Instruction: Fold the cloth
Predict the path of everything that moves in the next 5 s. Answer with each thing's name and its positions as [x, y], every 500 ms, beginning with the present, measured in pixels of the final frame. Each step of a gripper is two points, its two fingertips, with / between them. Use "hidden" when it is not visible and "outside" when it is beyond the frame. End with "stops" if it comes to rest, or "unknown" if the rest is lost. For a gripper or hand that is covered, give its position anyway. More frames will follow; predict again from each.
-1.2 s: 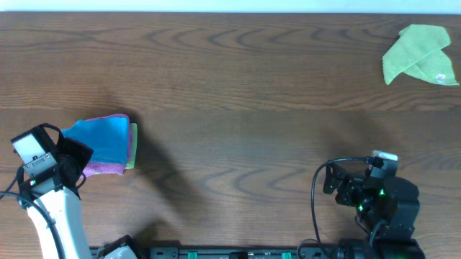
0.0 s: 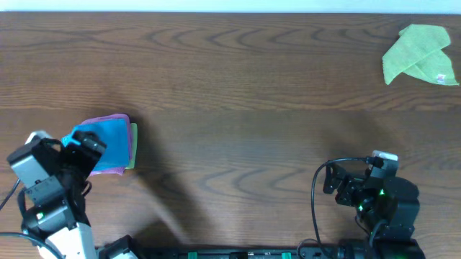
robot's left gripper: [83, 152]/[103, 128] [119, 120]/[145, 110] [106, 108]/[141, 106] [111, 132]/[149, 137] [121, 153]/[157, 160] [132, 165]/[166, 173] [136, 171]/[167, 174] [137, 173]/[169, 177] stops
robot's right gripper: [329, 162]/[364, 170] [329, 162]/[364, 170] [329, 162]/[364, 170] [329, 162]/[364, 169] [329, 162]/[364, 170] [329, 162]/[364, 170] [329, 162]/[364, 170] [329, 162]/[364, 170] [329, 162]/[364, 170] [330, 162]/[366, 169] [320, 178]/[356, 174]

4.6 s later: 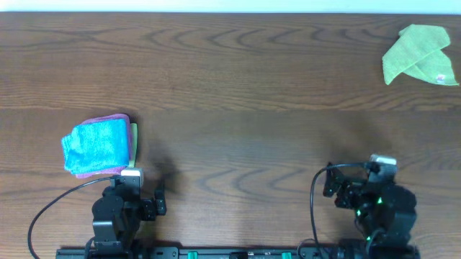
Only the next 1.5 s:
robot's right gripper: [330, 164]/[366, 170] [320, 179]/[357, 174] stops

